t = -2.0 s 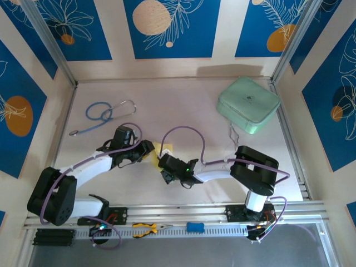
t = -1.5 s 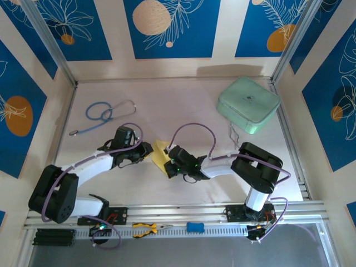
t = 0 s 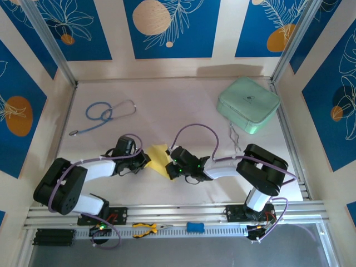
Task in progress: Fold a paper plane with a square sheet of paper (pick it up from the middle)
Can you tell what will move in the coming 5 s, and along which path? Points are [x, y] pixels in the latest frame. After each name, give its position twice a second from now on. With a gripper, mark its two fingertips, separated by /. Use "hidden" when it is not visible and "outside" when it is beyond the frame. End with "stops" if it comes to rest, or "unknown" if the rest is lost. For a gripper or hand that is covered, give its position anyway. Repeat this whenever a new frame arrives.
robot's left gripper: [150, 161]/[150, 161] [148, 162]/[151, 159] [146, 156]/[156, 147] [151, 156]/[154, 153] [153, 155]/[153, 155] [153, 155]/[153, 155] [153, 155]/[153, 155] [153, 155]/[153, 154] [153, 155]/[153, 154] [149, 157]/[155, 152] [145, 157]/[153, 150]

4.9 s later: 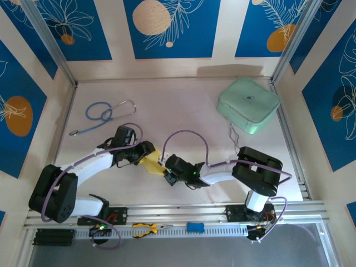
robot's left gripper: [146, 157]/[154, 150] [143, 152]/[151, 146] [149, 150]/[150, 150] [153, 152]/[153, 152] [154, 159]/[155, 159] [155, 161]/[155, 160] [155, 161]/[155, 160] [154, 161]/[155, 161] [157, 155]/[157, 155] [164, 155]/[165, 155] [163, 156]/[163, 156]

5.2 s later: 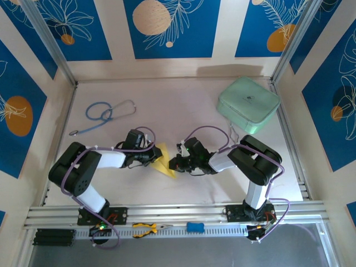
robot's right gripper: [168, 167]/[168, 167] [168, 167]/[168, 167] [168, 167]/[169, 167] [170, 172]/[171, 173] [172, 175]/[172, 175] [170, 176]/[172, 176] [173, 169]/[176, 170] [169, 169]/[173, 170] [170, 172]/[171, 173] [170, 173]/[171, 173] [171, 175]/[172, 175]

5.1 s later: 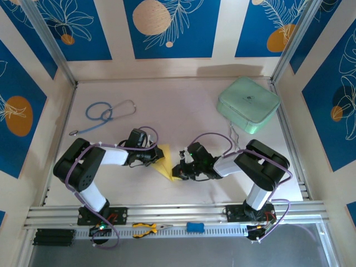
robot's right gripper: [171, 175]/[172, 175] [172, 176]/[173, 177] [172, 177]/[173, 178] [173, 179]/[173, 179] [172, 179]/[174, 179] [173, 180]/[174, 180] [174, 180]/[175, 180] [175, 180]/[176, 180] [169, 167]/[170, 168] [162, 169]/[163, 169] [168, 174]/[168, 174]

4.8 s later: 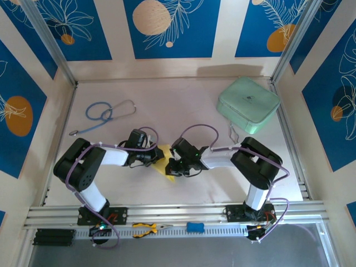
robot's left gripper: [164, 157]/[165, 157] [164, 158]/[165, 157] [165, 158]/[165, 158] [163, 158]/[163, 158] [162, 158]/[162, 158] [162, 158]/[162, 158] [166, 162]/[167, 162] [165, 162]/[166, 162] [162, 157]/[162, 156] [157, 150]/[157, 150] [151, 145]/[152, 145]
robot's right gripper: [167, 174]/[168, 174] [171, 177]/[171, 177] [173, 184]/[173, 184] [175, 176]/[176, 176] [164, 166]/[165, 166] [170, 170]/[170, 170] stops

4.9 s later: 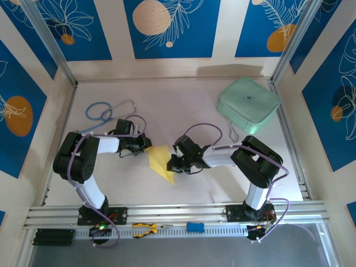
robot's left gripper: [152, 146]/[152, 146] [150, 140]/[151, 140] [161, 157]/[161, 157] stops
robot's right gripper: [169, 170]/[169, 170] [170, 171]/[171, 171] [171, 171]/[171, 171] [166, 167]/[167, 167] [165, 170]/[165, 170] [170, 177]/[171, 177] [179, 184]/[180, 184] [180, 183]/[187, 185] [179, 184]/[184, 187] [175, 179]/[180, 182] [173, 175]/[178, 178]

